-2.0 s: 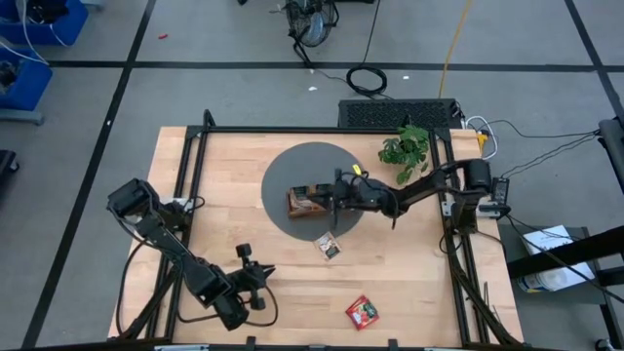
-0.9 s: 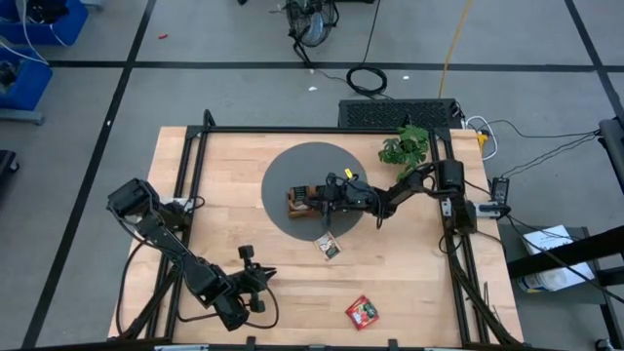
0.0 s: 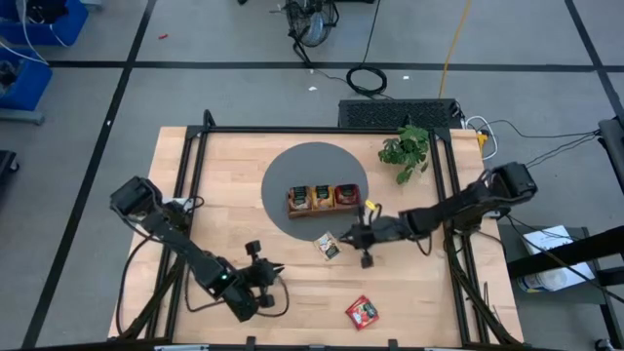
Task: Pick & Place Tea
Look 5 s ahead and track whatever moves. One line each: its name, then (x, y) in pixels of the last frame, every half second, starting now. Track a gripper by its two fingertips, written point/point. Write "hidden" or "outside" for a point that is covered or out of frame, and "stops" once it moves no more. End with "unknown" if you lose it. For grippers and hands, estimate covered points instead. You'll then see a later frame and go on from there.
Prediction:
red tea packet: (363, 312) (363, 312) (363, 312) (363, 312) (355, 299) (351, 290) (349, 283) (347, 275) stops
red tea packet: (362, 313) (362, 313) (362, 313) (362, 313) (354, 301) (351, 293) (350, 288) (349, 283) stops
robot's left gripper: (284, 265)/(284, 267) (307, 280)/(307, 282) (312, 295)/(312, 297) (323, 289)/(323, 292) (323, 284)/(322, 286) (328, 284)/(327, 286) (338, 276)/(335, 288) (336, 274)/(330, 287) (338, 274)/(333, 284) (343, 267)/(340, 276) (340, 271)/(340, 271)
robot's right gripper: (334, 237)/(334, 236) (343, 261)/(343, 261) (362, 303)/(362, 303) (375, 327)/(375, 327) (362, 297)/(362, 297) (352, 272)/(352, 272) (351, 265)/(351, 265) (348, 263)/(348, 263) (344, 258)/(344, 258) (341, 261)/(341, 261) (337, 261)/(337, 261)

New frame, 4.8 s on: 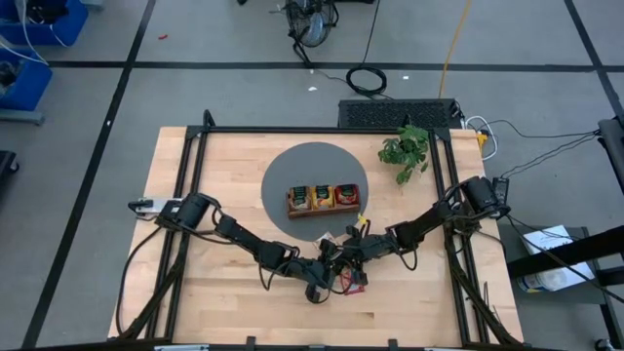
red tea packet: (348, 277) (335, 273) (334, 270) (335, 268) (337, 262) (339, 255) (346, 247) (374, 237) (375, 245) (356, 247) (354, 248)
robot's left gripper: (340, 270)/(340, 271) (332, 272)/(332, 272) (323, 268)/(323, 268) (329, 272)/(329, 272) (334, 265)/(334, 265) (336, 263)/(336, 263) (326, 248)/(325, 249) (340, 271)/(338, 274) (357, 241)/(356, 245) (355, 240)/(352, 254) (352, 239)/(350, 250)
robot's right gripper: (340, 261)/(340, 261) (335, 256)/(335, 255) (342, 263)/(341, 259) (339, 252)/(337, 244) (341, 261)/(338, 255) (342, 266)/(341, 265) (345, 247)/(345, 246) (371, 238)/(371, 237) (373, 246)/(373, 246) (357, 247)/(357, 247) (354, 250)/(354, 249)

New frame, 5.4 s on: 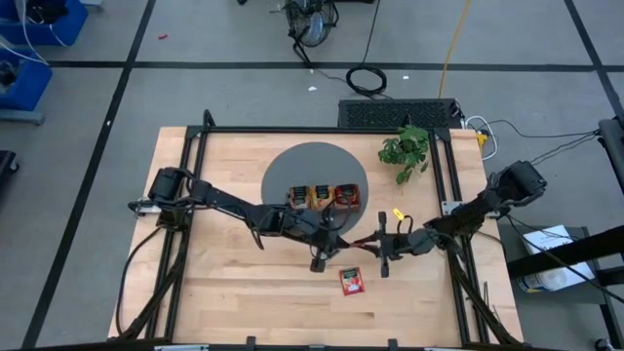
red tea packet: (352, 245) (349, 246) (348, 248) (348, 246) (349, 235) (348, 219) (347, 202) (347, 196) stops
robot's left gripper: (350, 248)/(350, 248) (346, 244)/(346, 244) (345, 244)/(345, 244) (345, 244)/(345, 245) (343, 240)/(342, 248) (317, 286)/(316, 287) (318, 289)/(318, 290) (317, 288)/(317, 288) stops
robot's right gripper: (352, 244)/(352, 243) (359, 255)/(358, 245) (356, 251)/(355, 237) (347, 247)/(347, 246) (346, 238)/(346, 238) (348, 217)/(348, 217) (343, 201)/(343, 201) (343, 194)/(343, 194) (343, 194)/(343, 194) (347, 191)/(347, 191) (349, 196)/(349, 196)

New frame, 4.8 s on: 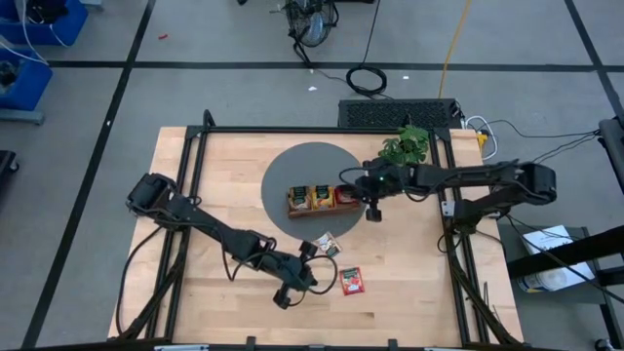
dark green tea packet: (299, 197) (299, 197) (299, 197) (299, 197) (299, 197) (296, 198) (293, 202) (294, 207) stops
white and dark tea packet: (328, 246) (328, 246) (328, 246) (328, 246) (328, 246) (323, 251) (319, 259) (321, 268) stops
round gray mat: (314, 191) (314, 191) (314, 191) (314, 191) (314, 191) (312, 194) (311, 199) (312, 203) stops
robot's left gripper: (318, 283)/(317, 284) (316, 282)/(315, 284) (313, 285)/(312, 287) (310, 270)/(310, 272) (307, 270)/(306, 272) (306, 270)/(305, 272) (304, 267)/(303, 269) (303, 253)/(303, 255) (307, 256)/(307, 258) (311, 264)/(311, 266) (308, 272)/(308, 274)
robot's right gripper: (349, 195)/(349, 195) (346, 198)/(346, 198) (344, 190)/(346, 180) (337, 234)/(337, 225) (334, 236)/(334, 236) (324, 238)/(324, 238) (317, 250)/(317, 250) (316, 259)/(316, 259) (317, 269)/(317, 269) (319, 272)/(319, 272) (318, 262)/(318, 262)

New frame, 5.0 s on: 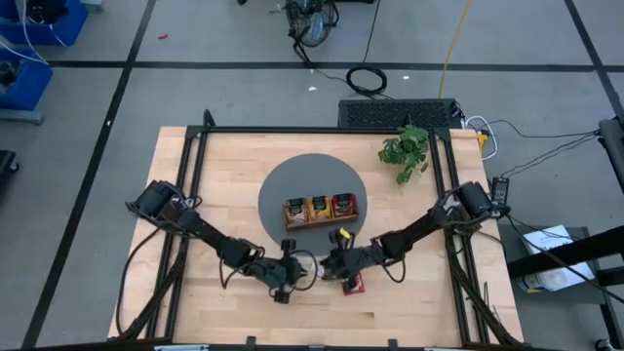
white and dark tea packet: (325, 271) (325, 272) (325, 281) (325, 287) (321, 284) (320, 281) (320, 282) (314, 283) stops
robot's left gripper: (308, 272)/(308, 274) (308, 274)/(307, 276) (306, 280)/(305, 282) (305, 281)/(305, 283) (308, 271)/(308, 273) (306, 285)/(305, 286) (305, 284)/(305, 286) (306, 273)/(306, 276) (304, 267)/(305, 280) (301, 266)/(306, 283) (305, 271)/(308, 285)
robot's right gripper: (318, 262)/(318, 262) (315, 260)/(315, 260) (313, 281)/(313, 281) (320, 289)/(320, 289) (334, 295)/(334, 295) (324, 272)/(324, 272) (329, 292)/(329, 292) stops

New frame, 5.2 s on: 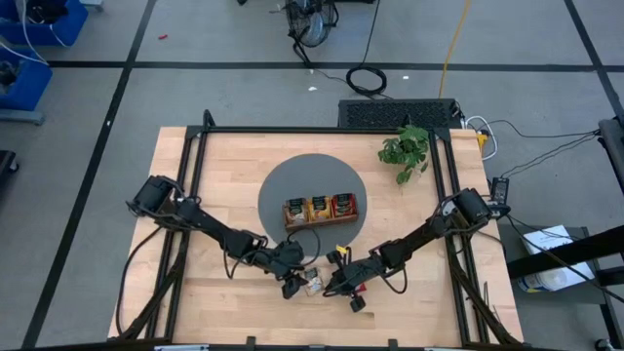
white and dark tea packet: (312, 281) (308, 282) (304, 284) (301, 289) (299, 286) (303, 272) (309, 266) (316, 259) (323, 252) (330, 251) (334, 270)
robot's left gripper: (305, 270)/(308, 284) (302, 271)/(306, 284) (297, 274)/(300, 285) (295, 285)/(296, 289) (297, 283)/(297, 283) (302, 267)/(302, 267) (304, 261)/(304, 261) (306, 258)/(306, 258) (304, 250)/(305, 256) (293, 251)/(295, 271) (311, 258)/(309, 278)
robot's right gripper: (330, 286)/(330, 286) (328, 283)/(328, 283) (328, 281)/(328, 281) (326, 277)/(326, 277) (324, 280)/(324, 280) (315, 270)/(314, 259) (312, 267)/(311, 251) (311, 261)/(310, 255) (311, 255)/(311, 255) (338, 245)/(338, 245) (341, 267)/(341, 267)

